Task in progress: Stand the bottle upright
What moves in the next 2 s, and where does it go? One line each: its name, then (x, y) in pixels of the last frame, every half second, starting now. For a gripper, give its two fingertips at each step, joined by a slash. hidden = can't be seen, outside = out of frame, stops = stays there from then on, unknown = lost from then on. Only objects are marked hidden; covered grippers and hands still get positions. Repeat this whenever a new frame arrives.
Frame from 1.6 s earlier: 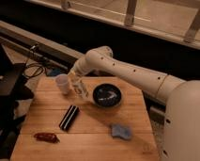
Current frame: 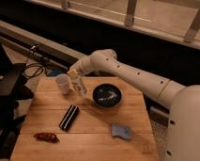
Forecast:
robot's right gripper: (70, 72)/(71, 71) (70, 71)/(71, 70) (71, 73)/(72, 72) (70, 75)/(72, 71) (68, 82)/(76, 69)

